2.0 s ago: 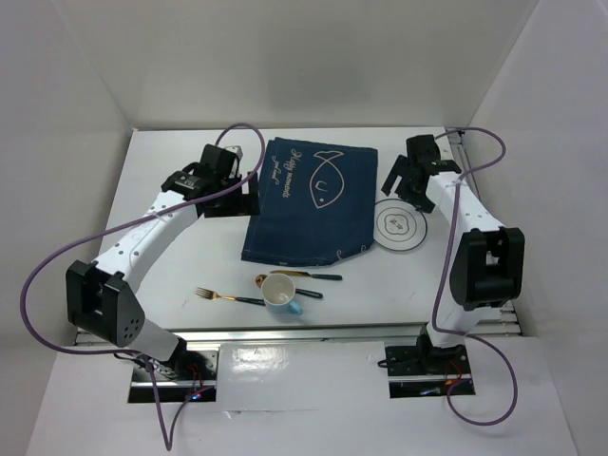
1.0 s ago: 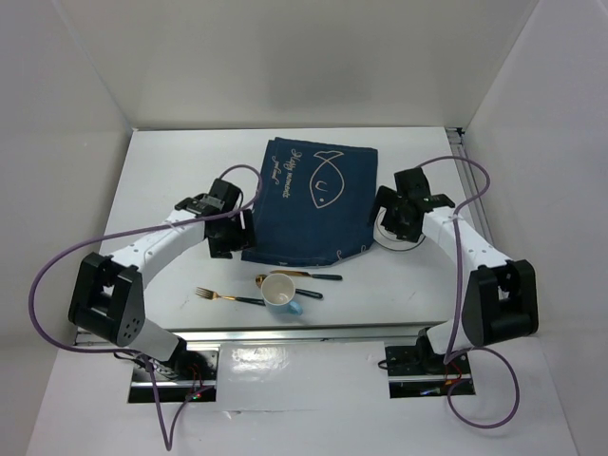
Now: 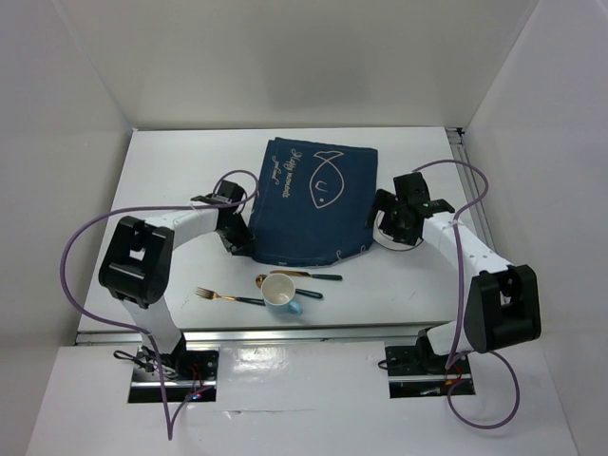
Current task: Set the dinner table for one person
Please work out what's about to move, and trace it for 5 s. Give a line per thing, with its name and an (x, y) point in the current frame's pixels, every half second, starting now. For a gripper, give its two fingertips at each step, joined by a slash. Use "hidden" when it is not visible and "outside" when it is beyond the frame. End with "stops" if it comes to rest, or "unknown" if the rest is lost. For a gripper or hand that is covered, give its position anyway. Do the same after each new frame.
navy placemat: (312, 201) (313, 200) (313, 194) (289, 160) (272, 160) (270, 193) (284, 211) (285, 210) (295, 199) (302, 194) (300, 197)
robot's left gripper: (249, 254)/(254, 252) (251, 241)/(251, 241) (251, 224)/(251, 224) (214, 121)/(214, 121) (177, 107)/(177, 107) (213, 108)/(214, 107) (202, 161)/(217, 153) (231, 239)/(234, 238) (242, 232)/(243, 232) (251, 194)/(254, 193) (233, 182)/(242, 178)
robot's right gripper: (366, 227)/(394, 239) (351, 238)/(373, 255) (345, 245)/(346, 246) (334, 138)/(334, 138) (342, 135)/(342, 135) (328, 147)/(334, 150) (337, 170)/(353, 179) (331, 213)/(336, 214) (336, 239)/(341, 239) (313, 249)/(315, 250) (293, 223)/(296, 224)

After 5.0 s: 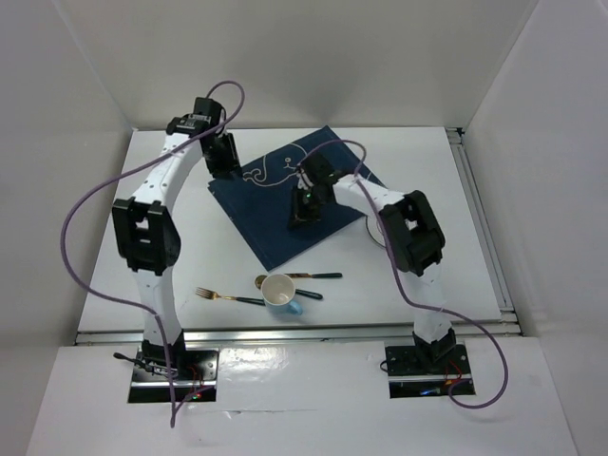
navy placemat: (300, 197) (300, 197) (300, 192) (293, 196) (291, 199) (290, 202) (289, 208) (292, 216) (297, 218) stops
robot's left gripper: (233, 179)/(242, 176) (260, 239)/(268, 237) (248, 236)/(254, 233) (220, 220)/(226, 217) (216, 229)/(222, 227) (216, 218)/(223, 215) (224, 232)/(230, 230) (227, 240)/(233, 238) (232, 244)/(238, 242) (231, 241)/(237, 239) (227, 223)/(242, 220)
robot's right gripper: (289, 228)/(292, 228) (347, 198)/(350, 199) (347, 208)/(349, 208) (319, 239)/(321, 239) (329, 250)/(331, 251) (336, 209)/(339, 210) (343, 227)/(345, 227) (348, 234)/(350, 235) (356, 236)/(358, 237) (401, 211)/(419, 228) (406, 251)/(416, 271)

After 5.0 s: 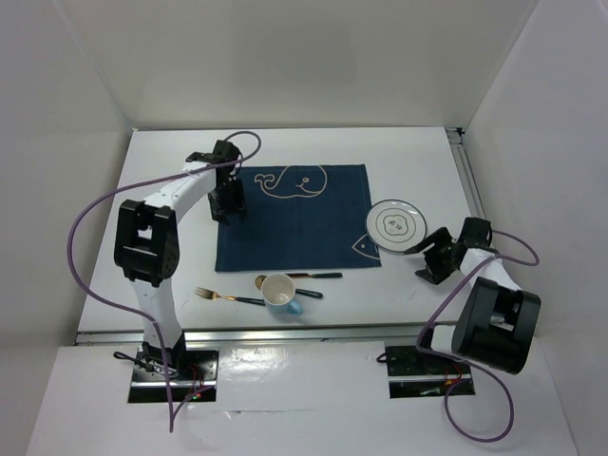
white patterned plate: (396, 225) (396, 225) (404, 213) (372, 165) (300, 196) (296, 213) stops
light blue mug: (280, 294) (280, 294) (280, 294) (280, 294) (280, 294) (280, 294) (280, 294) (280, 294) (281, 293) (287, 278) (337, 166)
robot's left gripper: (228, 223)/(242, 220) (226, 213)/(242, 209) (225, 214)/(241, 211) (226, 199)/(243, 196) (210, 188)/(227, 183) (209, 193)/(226, 188) (201, 192)/(219, 186) (195, 206)/(213, 201) (192, 210)/(210, 204) (192, 211)/(210, 205) (202, 229)/(220, 223)
robot's right gripper: (407, 251)/(417, 271) (405, 240)/(408, 251) (416, 236)/(416, 236) (393, 184)/(393, 184) (323, 204)/(323, 204) (315, 218)/(322, 226) (325, 197)/(349, 210) (274, 268)/(300, 258) (282, 283)/(294, 277) (295, 270)/(295, 270) (354, 159)/(356, 160)

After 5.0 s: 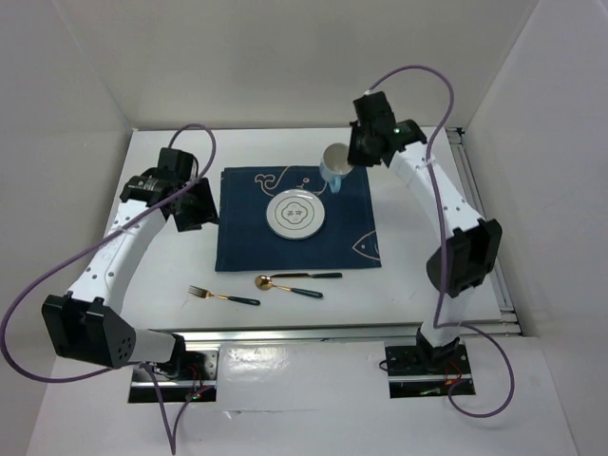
light blue mug: (336, 165) (348, 174) stops
gold fork with dark handle: (224, 296) (224, 296) (224, 296) (224, 296) (225, 291) (227, 271) (248, 230) (242, 226) stops
robot's left gripper: (201, 226)/(218, 221) (210, 268)/(228, 263) (216, 284)/(239, 278) (223, 303)/(245, 294) (233, 304)/(249, 293) (226, 299)/(228, 298) (249, 235)/(251, 234) (243, 236)/(244, 237) (241, 238)/(250, 238) (230, 218)/(253, 216) (226, 190)/(251, 186)
robot's right gripper: (350, 163)/(352, 163) (362, 172)/(363, 172) (361, 170)/(365, 171) (345, 154)/(372, 163) (349, 125)/(377, 134) (350, 146)/(379, 152) (316, 226)/(344, 215) (308, 281)/(325, 265) (296, 300)/(308, 287) (299, 298)/(303, 293) (303, 294)/(306, 289)

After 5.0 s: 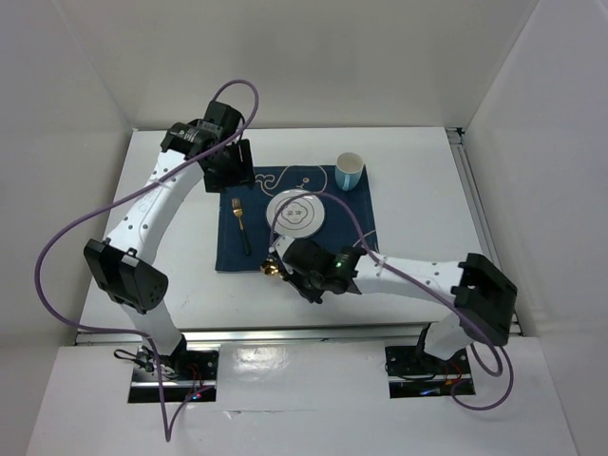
gold spoon with dark handle: (291, 282) (328, 237) (339, 230) stops
gold knife with dark handle: hidden (307, 275) (307, 275) (307, 275) (307, 275) (307, 276) (305, 289) (325, 259) (354, 226) (359, 229) (359, 229)
robot's left gripper: (226, 190)/(251, 186) (224, 202)/(248, 197) (219, 205)/(243, 199) (219, 205)/(243, 199) (219, 205)/(243, 199) (219, 208)/(242, 203) (219, 208)/(243, 202) (218, 208)/(242, 202) (218, 207)/(242, 201) (217, 210)/(241, 204) (208, 199)/(232, 192)
robot's right gripper: (303, 293)/(306, 289) (335, 243)/(340, 242) (338, 242)/(344, 242) (322, 242)/(347, 239) (310, 273)/(330, 263) (306, 287)/(321, 276) (308, 295)/(311, 293) (324, 272)/(327, 270) (353, 232)/(357, 232) (352, 226)/(367, 226) (403, 186)/(433, 202)

